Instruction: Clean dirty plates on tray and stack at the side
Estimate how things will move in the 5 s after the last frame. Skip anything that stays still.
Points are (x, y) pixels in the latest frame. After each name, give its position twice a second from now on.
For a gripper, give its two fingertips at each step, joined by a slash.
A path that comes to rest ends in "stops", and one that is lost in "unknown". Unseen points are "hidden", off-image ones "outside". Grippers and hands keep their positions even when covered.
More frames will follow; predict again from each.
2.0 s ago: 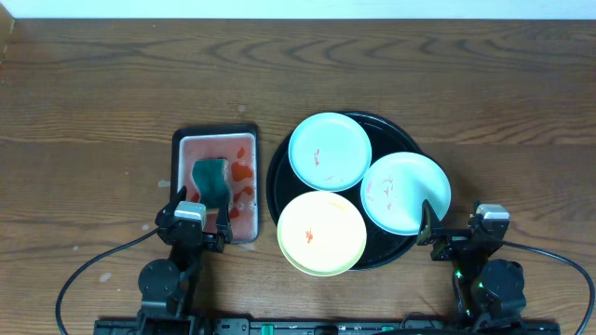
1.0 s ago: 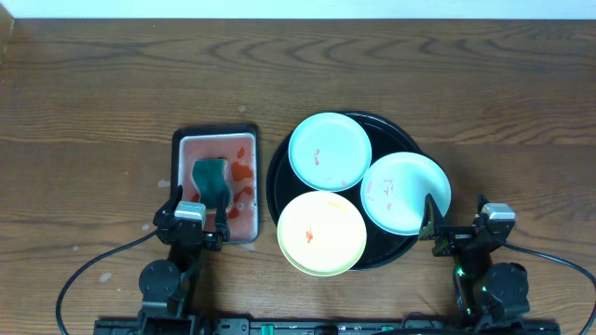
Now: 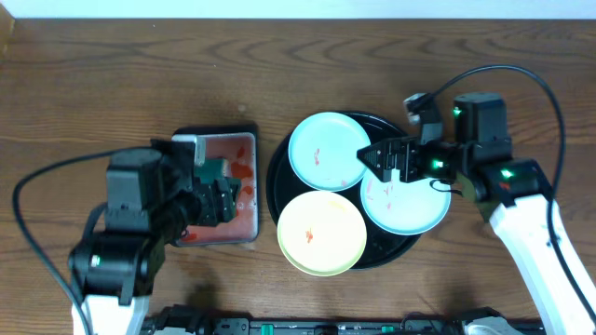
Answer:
green sponge: (211, 183) (211, 183) (211, 183) (212, 186) (213, 190) (212, 196) (211, 199) (211, 200) (211, 200) (218, 183) (292, 194)
yellow plate: (321, 234) (321, 234) (312, 225) (323, 218) (331, 214) (331, 214) (327, 213) (322, 210) (322, 210) (328, 215) (329, 216)
light blue plate: (330, 152) (330, 152) (336, 146) (341, 140) (345, 137) stops
robot's left gripper: (203, 178)/(240, 182) (202, 190)/(238, 190) (201, 200)/(237, 199) (189, 195)/(225, 190) (196, 189)/(221, 181) (209, 192)/(211, 191) (194, 187)/(214, 181) (190, 189)/(217, 181) (203, 201)/(218, 197) (220, 180)/(222, 180) (297, 195)/(300, 194)
robot's right gripper: (359, 154)/(391, 150) (349, 230)/(370, 232) (352, 231)/(352, 231) (369, 196)/(369, 196) (361, 193)/(371, 188) (353, 225)/(373, 223) (352, 233)/(361, 236) (360, 216)/(360, 216) (362, 215)/(362, 215) (369, 222)/(369, 222) (370, 224)/(370, 224)

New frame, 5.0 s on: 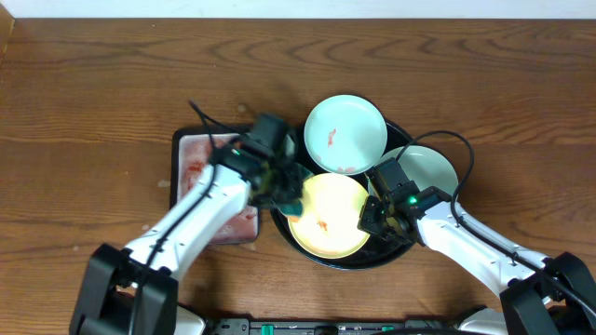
green sponge: (292, 194) (327, 210) (316, 206) (330, 216) (328, 221) (326, 221) (325, 224) (317, 207) (331, 214) (342, 216) (345, 214)
light blue plate: (346, 134) (346, 134) (350, 132) (350, 132) (349, 132) (349, 132) (349, 132) (359, 131) stops
robot's left gripper: (297, 195)/(300, 194) (330, 214)/(332, 214) (297, 206)/(300, 205) (353, 216)/(356, 216) (322, 221)/(334, 221) (319, 216)/(337, 218) (325, 222)/(327, 222) (315, 200)/(317, 200) (344, 213)/(346, 213) (303, 193)/(305, 193) (352, 218)/(354, 218)

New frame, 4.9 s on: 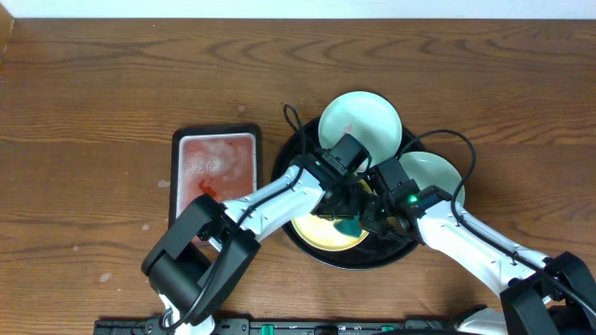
green sponge: (350, 216) (322, 207) (308, 189) (226, 196) stops
yellow plate: (331, 210) (330, 210) (330, 209) (339, 199) (346, 184) (346, 178) (340, 189) (334, 188) (357, 177) (468, 144) (518, 166)
robot's left gripper: (352, 211)/(355, 212) (318, 208)/(320, 208) (301, 179)/(305, 179) (209, 174)/(220, 170) (195, 185)/(229, 172) stops
robot's right gripper: (370, 223)/(370, 223) (370, 223)/(370, 223) (370, 223)/(370, 223) (381, 195)/(381, 195) (384, 171)/(384, 171) (375, 168)/(375, 168) (352, 182)/(352, 182) (349, 179)/(349, 179) (378, 163)/(378, 163) (517, 148)/(517, 148) (555, 185)/(566, 201)

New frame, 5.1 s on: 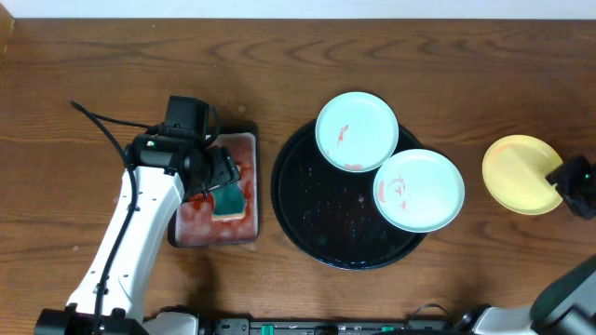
green sponge: (226, 196) (226, 196) (226, 196) (226, 196) (226, 196) (226, 196) (226, 199) (266, 209) (317, 221) (331, 218) (347, 203)
light blue plate: (419, 190) (419, 190) (391, 200) (362, 210) (357, 214) (357, 214) (357, 214) (357, 214) (357, 214) (352, 212) (349, 210)
robot's left gripper: (194, 186)/(230, 172) (194, 186)/(231, 172) (194, 186)/(231, 172) (194, 186)/(231, 172) (195, 185)/(231, 171) (215, 195)/(234, 189) (227, 199)/(229, 198) (242, 178)/(244, 178) (339, 207)/(341, 207) (324, 219)/(326, 219) (331, 203)/(333, 203)
robot's right gripper: (550, 176)/(564, 194) (472, 166)/(489, 172) (461, 204)/(461, 204) (409, 205)/(409, 205) (397, 196)/(406, 195) (390, 199)/(398, 198) (399, 202)/(403, 202) (402, 200)/(408, 200) (393, 211)/(393, 211) (390, 213)/(390, 213) (387, 214)/(387, 214)

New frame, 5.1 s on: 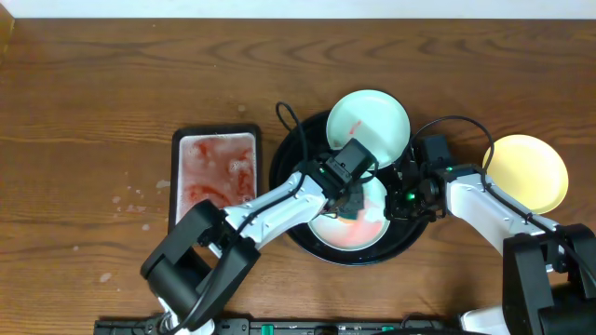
green sponge: (350, 200) (358, 216) (340, 203) (315, 202) (242, 181) (224, 213) stops
light blue plate: (348, 209) (349, 210) (346, 207) (347, 210) (364, 203) (375, 196) (370, 179) stops
robot's left gripper: (347, 201)/(349, 201) (364, 223)/(366, 223) (312, 202)/(314, 202) (309, 206)/(311, 206) (236, 180)/(239, 179) (207, 199)/(224, 192) (199, 205)/(233, 192) stops
robot's right gripper: (387, 213)/(387, 213) (387, 213)/(387, 213) (386, 213)/(386, 213) (385, 213)/(385, 213) (406, 200)/(406, 200) (416, 188)/(416, 188) (411, 168)/(411, 168) (396, 173)/(396, 173) stops

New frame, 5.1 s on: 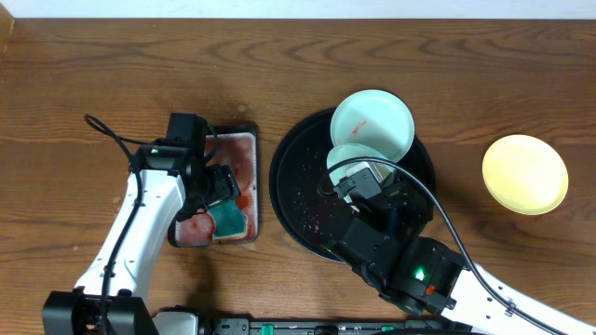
light blue plate: (368, 179) (372, 175) (415, 159) (507, 163) (523, 169) (518, 166) stops
light blue plate: (372, 129) (372, 129) (372, 129) (372, 129) (372, 129) (372, 129) (370, 141) (365, 168) (358, 186) stops
robot's left gripper: (199, 205)/(233, 192) (199, 206)/(233, 192) (199, 206)/(233, 192) (199, 206)/(233, 192) (199, 206)/(233, 192) (199, 206)/(233, 192) (199, 206)/(233, 192) (199, 206)/(233, 192) (201, 204)/(235, 190) (212, 217)/(234, 204) (226, 216)/(228, 215)
robot's right gripper: (398, 171)/(398, 171) (398, 171)/(398, 171) (457, 153)/(457, 153) (559, 180)/(559, 180) (521, 160)/(532, 172) (409, 124)/(430, 121) (408, 134)/(408, 134) (413, 163)/(413, 163) (394, 189)/(398, 189) (396, 162)/(410, 159) (399, 162)/(411, 159)

